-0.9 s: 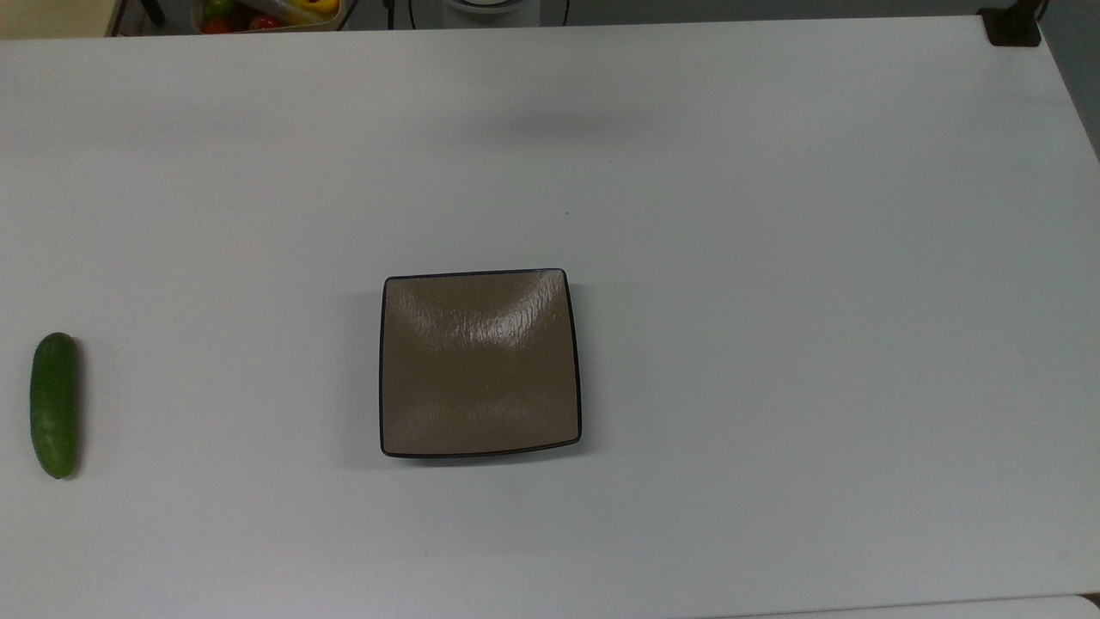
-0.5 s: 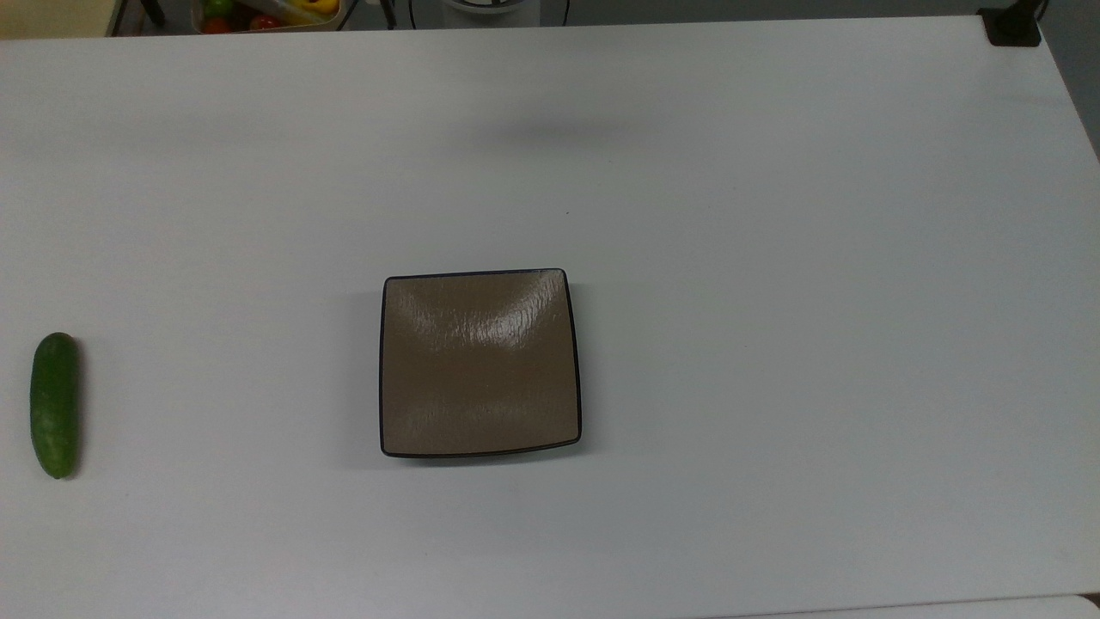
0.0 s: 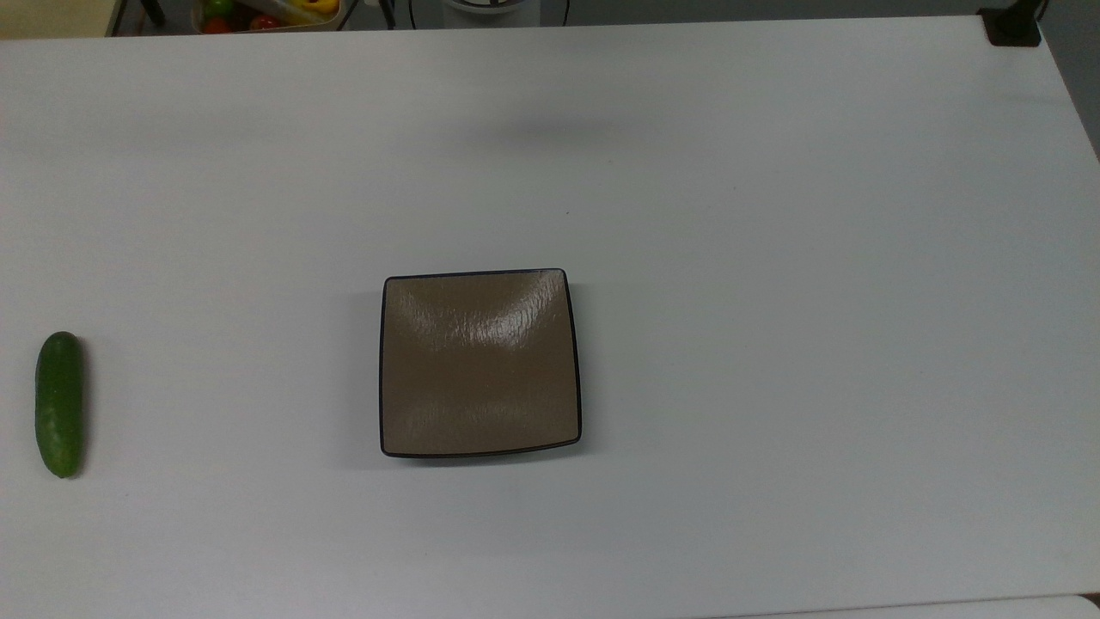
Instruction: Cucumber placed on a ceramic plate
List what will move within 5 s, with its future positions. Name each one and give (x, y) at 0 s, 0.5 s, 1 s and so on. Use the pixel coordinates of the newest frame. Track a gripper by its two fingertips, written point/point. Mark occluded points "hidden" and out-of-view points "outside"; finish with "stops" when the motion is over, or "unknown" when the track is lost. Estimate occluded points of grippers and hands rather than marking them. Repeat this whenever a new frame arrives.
green cucumber: (60, 404) (56, 405) (52, 406) (50, 406) (51, 406) (52, 406) (52, 406) (33, 413) (22, 410) (66, 353) (174, 290)
gripper: (391, 16)/outside (302, 32)/outside (172, 131)/(268, 110) (46, 230)/(151, 230) (5, 307)/(101, 317) outside/(82, 368) outside/(78, 390) (16, 383)/(58, 394) (15, 381)/(55, 392) (13, 326)/(57, 337) (151, 237)/(201, 242)

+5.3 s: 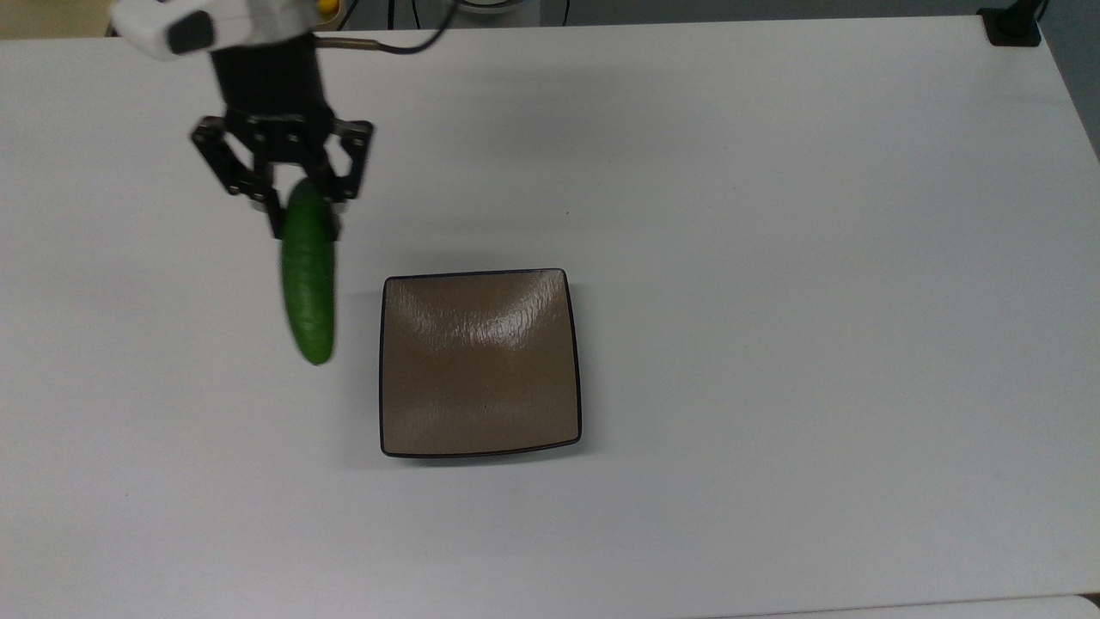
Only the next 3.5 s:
green cucumber: (309, 268) (458, 339) (485, 372) (490, 381) (479, 372) (473, 367) (478, 364) (490, 359)
gripper: (283, 233)/(332, 234) (438, 301)/(482, 298) (464, 352)/(505, 349) (467, 350)/(507, 347) (450, 345)/(519, 340) (434, 285)/(522, 281) (393, 53)/(490, 48) outside

